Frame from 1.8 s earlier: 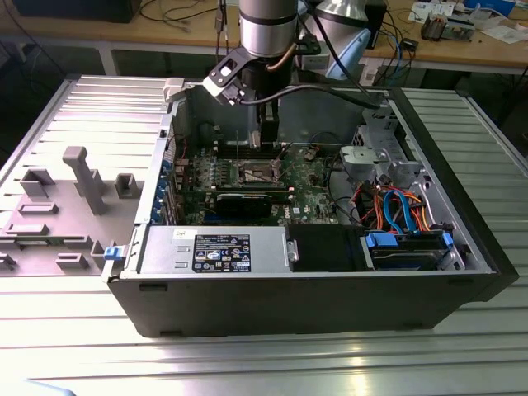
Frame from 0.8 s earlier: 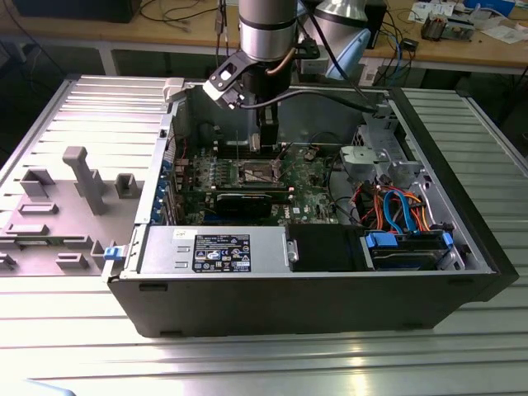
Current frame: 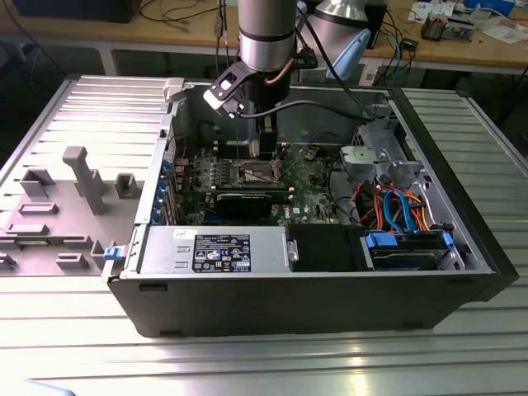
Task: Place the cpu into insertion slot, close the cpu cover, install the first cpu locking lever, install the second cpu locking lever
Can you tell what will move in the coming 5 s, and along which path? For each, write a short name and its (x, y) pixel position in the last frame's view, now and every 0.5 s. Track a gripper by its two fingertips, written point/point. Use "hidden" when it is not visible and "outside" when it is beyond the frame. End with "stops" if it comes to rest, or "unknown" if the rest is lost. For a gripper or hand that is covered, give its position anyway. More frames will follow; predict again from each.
cpu chip: (265, 157) (264, 159) (264, 160) (264, 161) (264, 161) (264, 162) (263, 163) (263, 165) (263, 168) stops
gripper: (265, 159)/(263, 142) (264, 161)/(263, 145) (264, 162)/(263, 145) (264, 162)/(263, 146) (264, 163)/(263, 146) (264, 164)/(262, 148) (264, 165)/(262, 149) (263, 168)/(262, 152) (263, 171)/(262, 154) stops

